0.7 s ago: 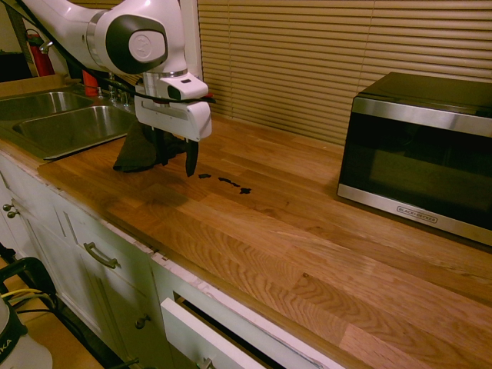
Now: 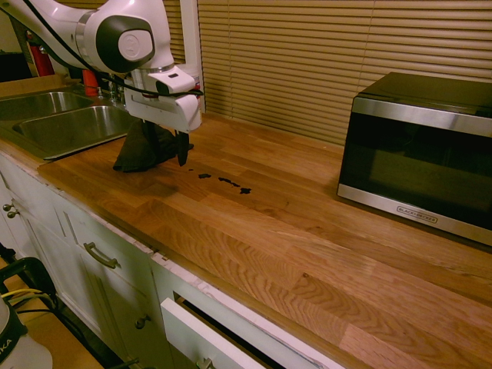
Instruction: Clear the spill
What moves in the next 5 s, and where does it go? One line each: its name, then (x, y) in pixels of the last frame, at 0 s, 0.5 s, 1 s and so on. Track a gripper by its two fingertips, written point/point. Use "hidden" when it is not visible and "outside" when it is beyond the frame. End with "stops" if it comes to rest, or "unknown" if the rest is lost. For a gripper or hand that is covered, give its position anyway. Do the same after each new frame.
dark cloth: (149, 147) (149, 147) (149, 147) (149, 147) (149, 147) (149, 147) (151, 148) (168, 153) (185, 159) (203, 167) (221, 177)
gripper: (182, 162)/(159, 152) (162, 137)/(139, 130) (148, 128)/(125, 124) (147, 128)/(125, 127) (159, 139)/(141, 138) (162, 142)/(145, 141) (159, 144)/(149, 142) (177, 147)/(173, 146) (195, 154)/(191, 153) (214, 163)/(211, 162) (231, 173)/(228, 171)

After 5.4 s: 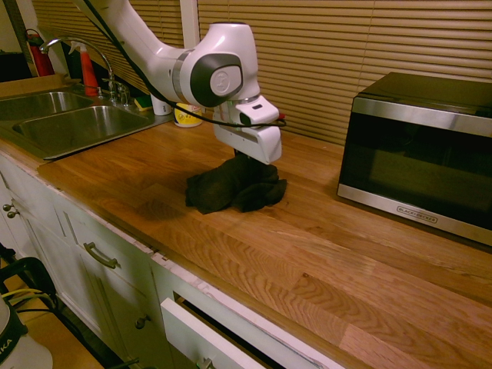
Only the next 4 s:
dark cloth: (235, 185) (235, 186) (229, 184) (190, 168) (169, 157) (158, 150) (149, 145) stops
gripper: (251, 183)/(247, 181) (260, 190)/(256, 187) (234, 178)/(230, 176) (193, 163)/(189, 162) (172, 153)/(169, 152) (160, 145)/(157, 144) (152, 141)/(149, 140) (152, 138)/(149, 138) (148, 117)/(136, 115)

